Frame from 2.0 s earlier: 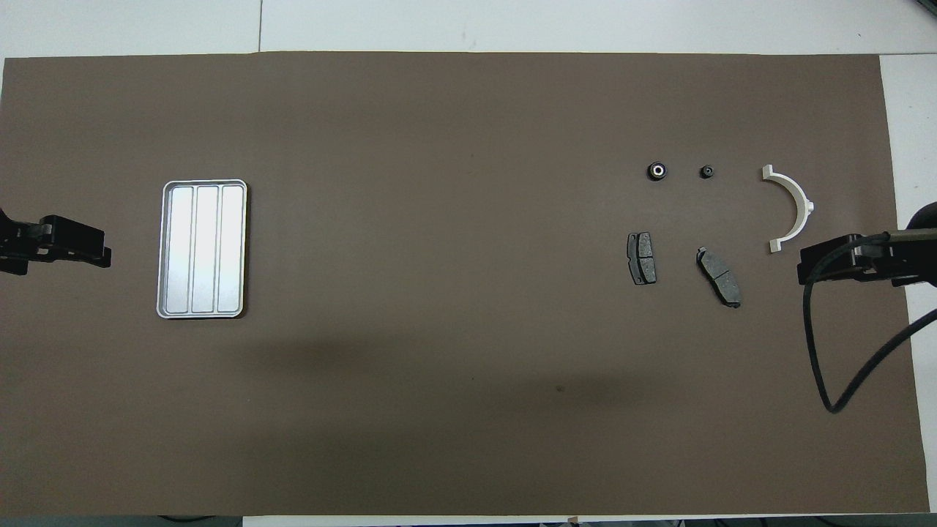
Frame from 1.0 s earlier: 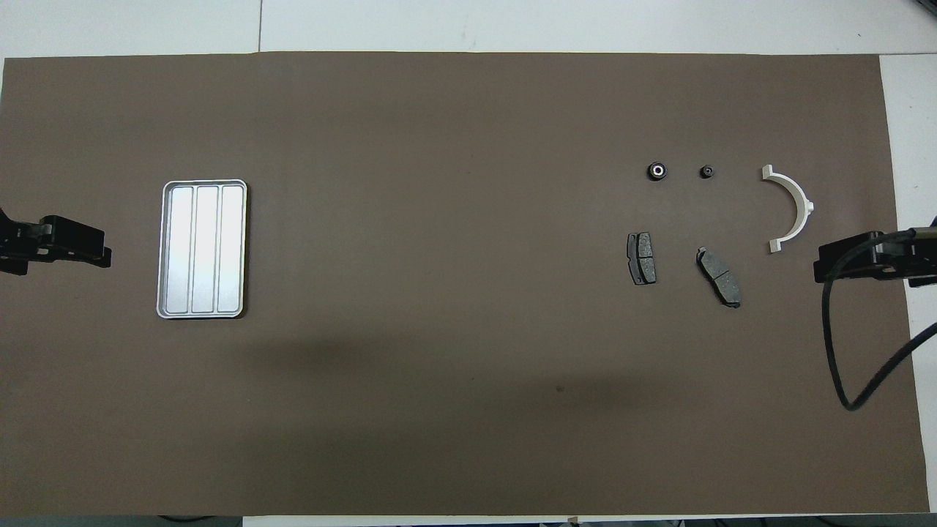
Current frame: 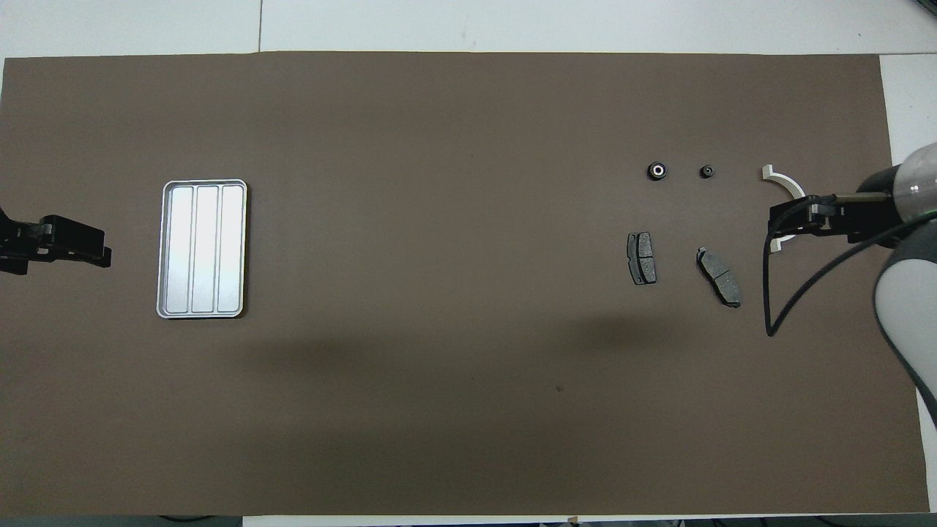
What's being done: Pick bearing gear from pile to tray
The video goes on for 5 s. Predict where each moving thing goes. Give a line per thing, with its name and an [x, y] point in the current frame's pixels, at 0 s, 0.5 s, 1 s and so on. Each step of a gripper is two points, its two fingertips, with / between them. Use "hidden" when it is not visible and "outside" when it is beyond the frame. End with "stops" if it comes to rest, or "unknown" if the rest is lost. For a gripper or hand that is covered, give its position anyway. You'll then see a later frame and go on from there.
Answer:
robot's right gripper: [846, 232]/[771, 228] [734, 195]/[678, 190] [690, 180]/[640, 168] [674, 178]/[628, 163] [669, 171]/[635, 160] [665, 165]/[648, 159] [665, 166]/[648, 160] [685, 169]/[665, 164] [567, 206]/[547, 194] [457, 244]/[441, 229] [421, 262]/[408, 249]

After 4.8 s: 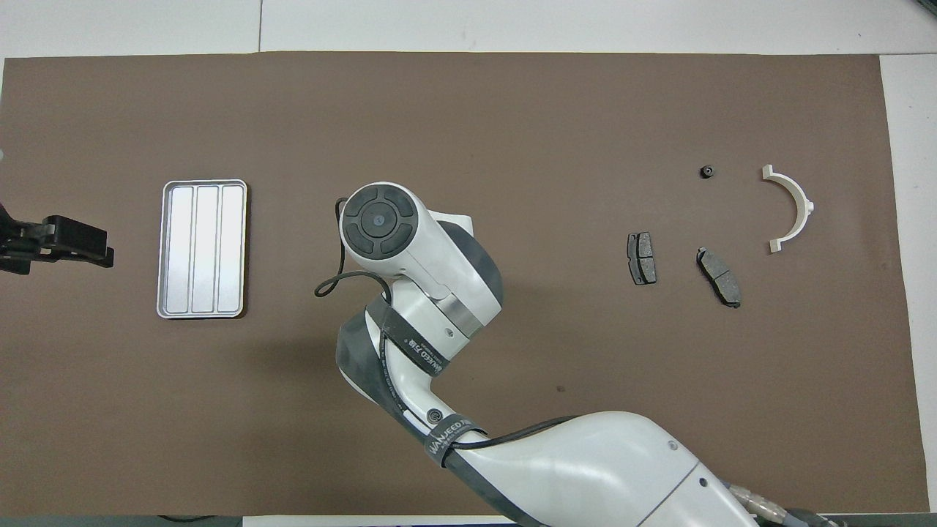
robot's left gripper: [103, 257]/[23, 264] [107, 255]/[28, 262] [94, 256]/[14, 265] [185, 252]/[111, 261] [397, 261]/[339, 270] [448, 267]/[399, 276] [450, 256]/[401, 266] [447, 255]/[398, 264] [440, 257]/[403, 264] [416, 246]/[398, 250] [248, 225]/[227, 226]
robot's right gripper: [423, 264]/[409, 250] [436, 257]/[423, 245] [452, 259]/[432, 238] [574, 203]/[524, 176] [728, 164]/[670, 157] [748, 172]/[697, 171] [743, 177]/[697, 171] [735, 175]/[690, 168] [717, 171]/[698, 168] stops

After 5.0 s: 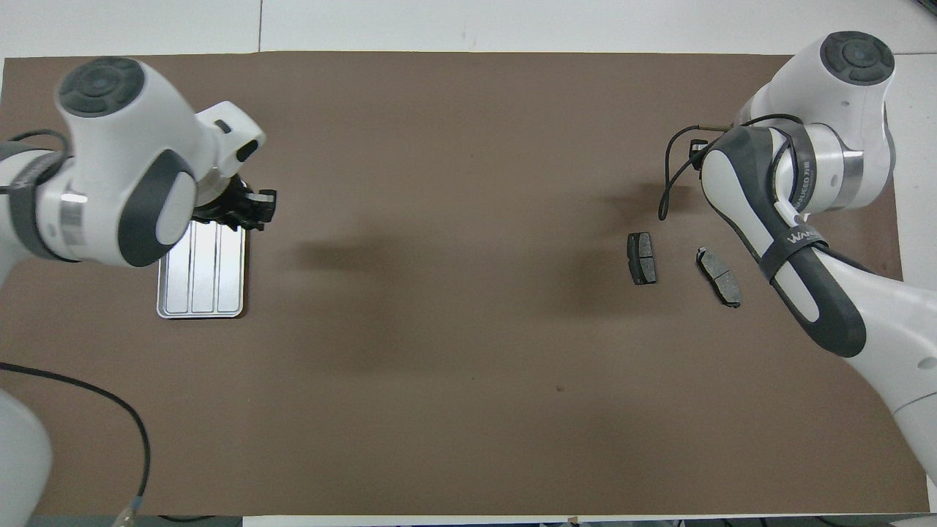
robot's left gripper: [259, 222]/[237, 223] [207, 274]/[188, 273] [216, 283]/[198, 282] [212, 285]/[193, 283] [215, 285]/[185, 282] [248, 247]/[193, 246] [341, 237]/[286, 247] [456, 246]/[405, 258] [477, 253]/[429, 265] [464, 240]/[421, 249] [469, 245]/[425, 255]
robot's right gripper: [717, 176]/[704, 173] [652, 182]/[637, 178] [519, 215]/[505, 207] [458, 246]/[447, 238] [462, 251]/[452, 244] [475, 248]/[451, 231] [587, 196]/[535, 171] [717, 165]/[654, 156] [760, 161]/[696, 159] [793, 159]/[726, 155] [863, 201]/[783, 199]

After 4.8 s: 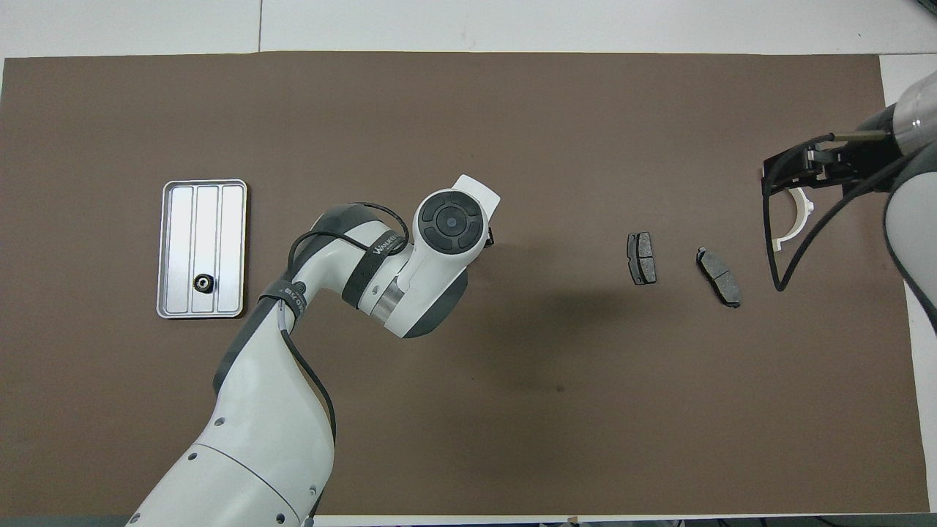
robot's left gripper: [466, 243]/[423, 253] [465, 246]/[433, 253] [435, 236]/[423, 239] [257, 215]/[243, 216] [204, 240]/[190, 240] [212, 250]/[200, 250] [206, 253]/[193, 253] [217, 246]/[175, 244] [171, 204]/[111, 207] [99, 182]/[29, 205] [77, 222]/outside
robot's right gripper: [843, 188]/[767, 186] [897, 221]/[815, 227] [885, 251]/[805, 258] [899, 213]/[814, 222] [891, 204]/[805, 206] [866, 214]/[784, 213] stops

